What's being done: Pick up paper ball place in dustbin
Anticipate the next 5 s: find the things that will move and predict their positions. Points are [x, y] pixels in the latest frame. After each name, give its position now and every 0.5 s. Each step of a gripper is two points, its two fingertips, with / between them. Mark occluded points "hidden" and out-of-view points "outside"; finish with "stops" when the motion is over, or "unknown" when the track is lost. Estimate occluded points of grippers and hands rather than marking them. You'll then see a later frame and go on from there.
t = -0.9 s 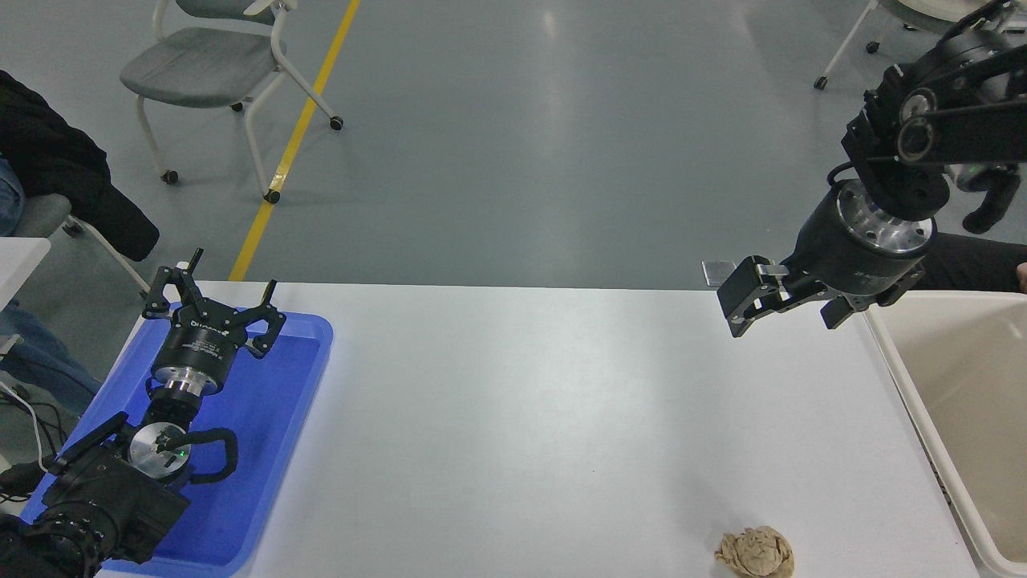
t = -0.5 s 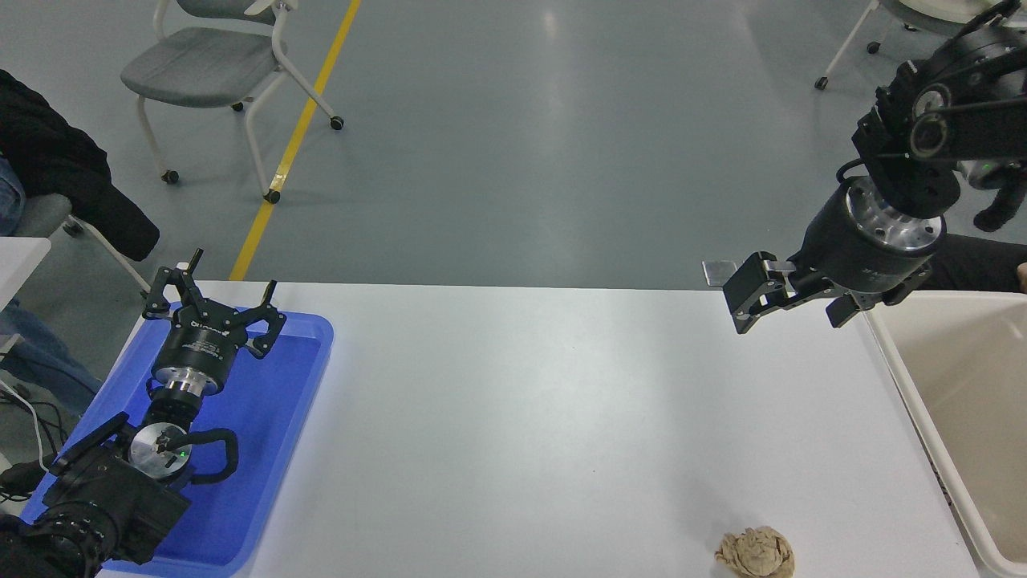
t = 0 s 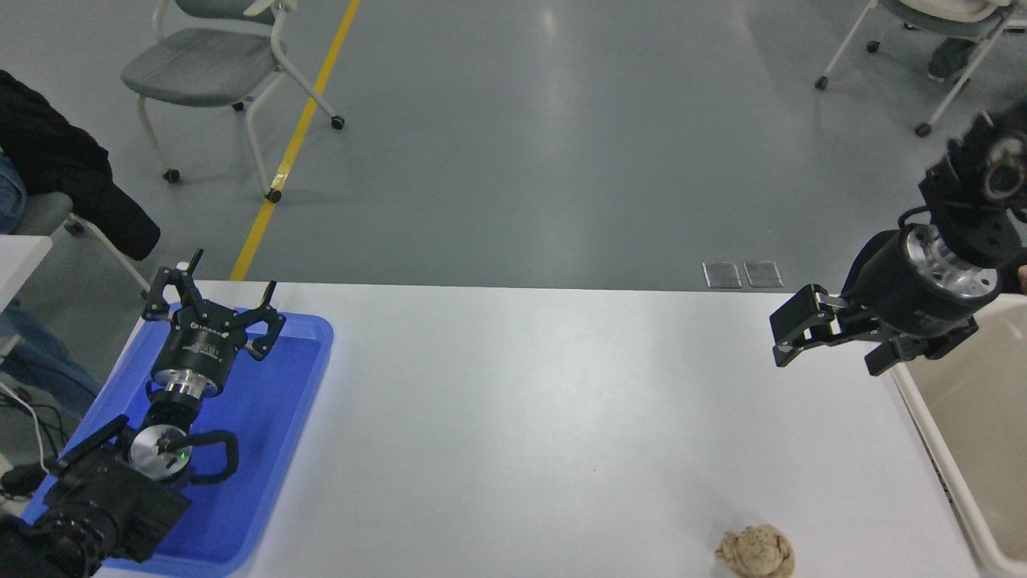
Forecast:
crumpled brown paper ball: [756, 554] [756, 554] [756, 554] [756, 554] [756, 554] [757, 555] [809, 498] [885, 402] [962, 338] hidden [1008, 401]
robot's right gripper: [786, 363]/[872, 373] [815, 477]/[892, 499] [782, 520]/[853, 544] [738, 531]/[804, 555] [738, 554]/[779, 569] [757, 563]/[757, 563] [809, 501]/[809, 501] [899, 381]/[899, 381] [957, 325]/[957, 325] outside outside

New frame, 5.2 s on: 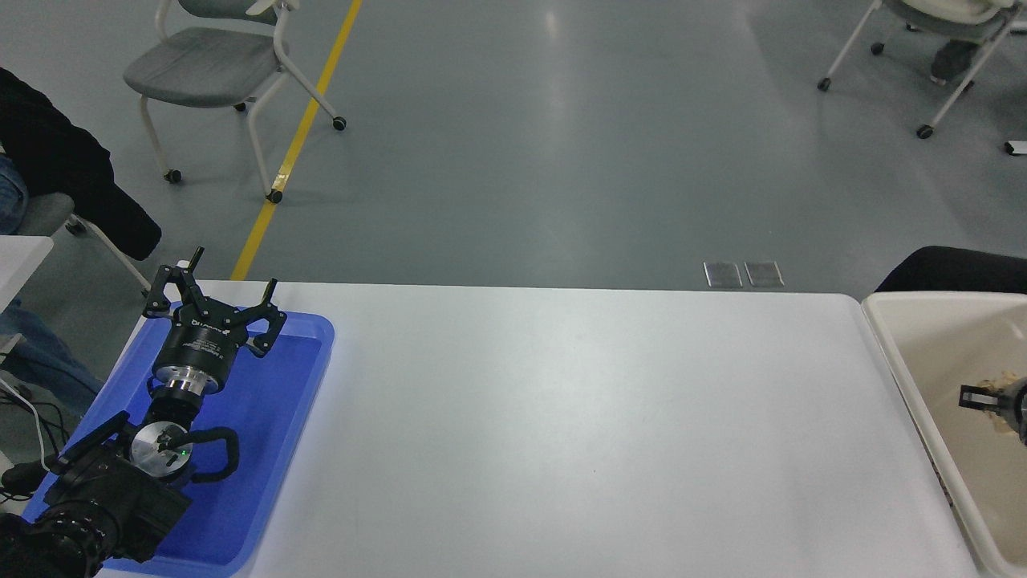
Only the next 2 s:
robot's right gripper: [1013, 406]/[1013, 406] [988, 406]/outside [999, 395]/outside [913, 345]/[986, 364] [790, 285]/[840, 316]

